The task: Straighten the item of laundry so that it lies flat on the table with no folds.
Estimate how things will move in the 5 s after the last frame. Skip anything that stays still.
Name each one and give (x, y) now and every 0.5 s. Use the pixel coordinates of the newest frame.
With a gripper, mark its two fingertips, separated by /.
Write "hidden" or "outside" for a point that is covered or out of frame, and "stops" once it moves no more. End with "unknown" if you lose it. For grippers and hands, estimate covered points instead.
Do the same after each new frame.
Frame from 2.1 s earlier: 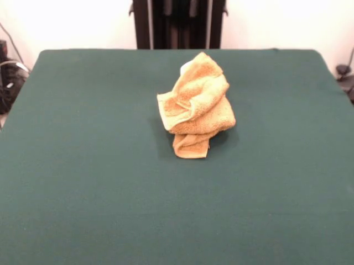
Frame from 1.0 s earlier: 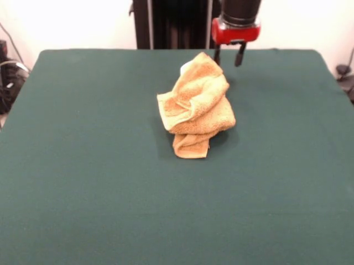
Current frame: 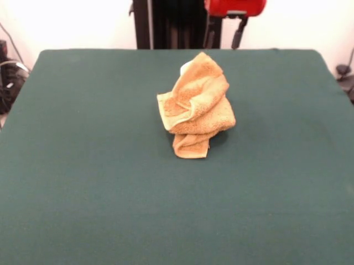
orange towel: (197, 107) (197, 110) (199, 110) (198, 111) (198, 111) (190, 108) (160, 93) (129, 82) (135, 94) (131, 87) (123, 85)
gripper: (231, 51)/(211, 50) (216, 92)/(197, 92) (213, 105)/(195, 105) (213, 105)/(195, 104) (205, 104)/(204, 104) (199, 101)/(198, 101) (165, 71)/(165, 71) (140, 49)/(139, 49) (155, 91)/(137, 88) (152, 83)/(137, 78) (141, 67)/(141, 67)

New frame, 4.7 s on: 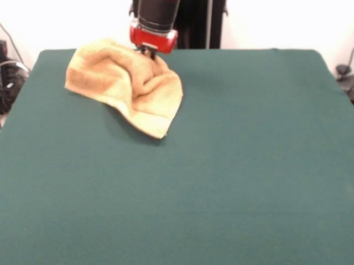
orange towel: (128, 85) (120, 84) (117, 89) (114, 93) stops
gripper: (146, 74)/(144, 73) (133, 61)/(133, 61) (112, 49)/(97, 44) (100, 43)/(86, 37) (119, 28)/(101, 22) (122, 15)/(102, 10) (111, 49)/(90, 43) (141, 57)/(121, 53) (171, 62)/(149, 59) (175, 64)/(152, 62) (181, 90)/(160, 88)

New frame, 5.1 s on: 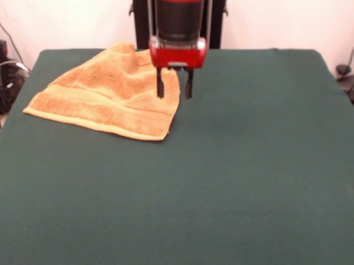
orange towel: (114, 93) (114, 93) (114, 93) (114, 93) (114, 93) (115, 95) (116, 96) (118, 97) (129, 102) (164, 112) (183, 119)
gripper: (186, 101)/(166, 101) (194, 117)/(175, 117) (193, 116)/(174, 116) (182, 108)/(163, 107) (180, 115)/(161, 114) (175, 118)/(165, 117) (173, 118)/(173, 118) (174, 118)/(174, 118) (191, 121)/(191, 121) (241, 122)/(241, 122) (257, 120)/(257, 120)

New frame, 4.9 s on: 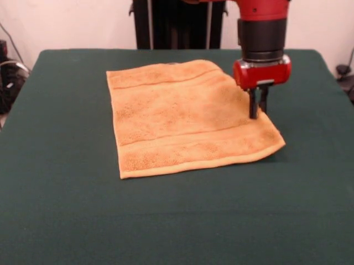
orange towel: (185, 119) (171, 120) (165, 117) (164, 116) (164, 116) (164, 116) (166, 115) stops
gripper: (259, 120)/(259, 120) (185, 118)/(183, 119) (146, 115)/(126, 114) (155, 116)/(134, 116) (167, 103)/(148, 102) (205, 65)/(187, 63) (207, 67)/(191, 65) (207, 69)/(192, 67) (209, 66)/(194, 63) (221, 43)/(205, 39) (229, 34)/(212, 30)

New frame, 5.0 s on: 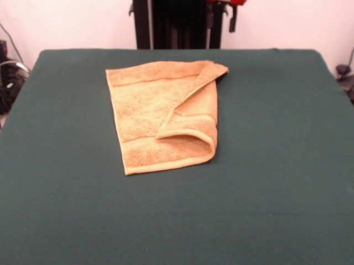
orange towel: (166, 114) (166, 114) (166, 114) (167, 114) (167, 114) (169, 114) (170, 114) (173, 113) (174, 112) (185, 104) (199, 94)
gripper: (229, 33)/(213, 29) (226, 49)/(209, 45) (224, 62)/(208, 58) (224, 75)/(208, 72) (227, 83)/(212, 79) (220, 83)/(220, 82) (225, 85)/(222, 83) (241, 88)/(226, 84) (241, 88)/(226, 84) (254, 87)/(239, 81) (277, 61)/(262, 55)

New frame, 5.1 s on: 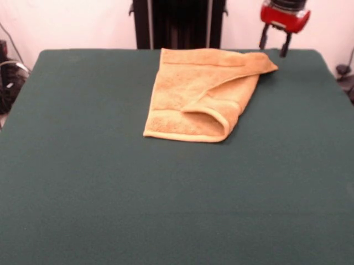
gripper: (277, 59)/(262, 52) (241, 77)/(226, 70) (235, 81)/(220, 76) (245, 78)/(228, 74) (243, 56)/(224, 51) (214, 70)/(195, 66) (230, 91)/(209, 88) (235, 98)/(215, 96) (231, 101)/(212, 98) (213, 100)/(194, 97) (208, 96)/(190, 92)

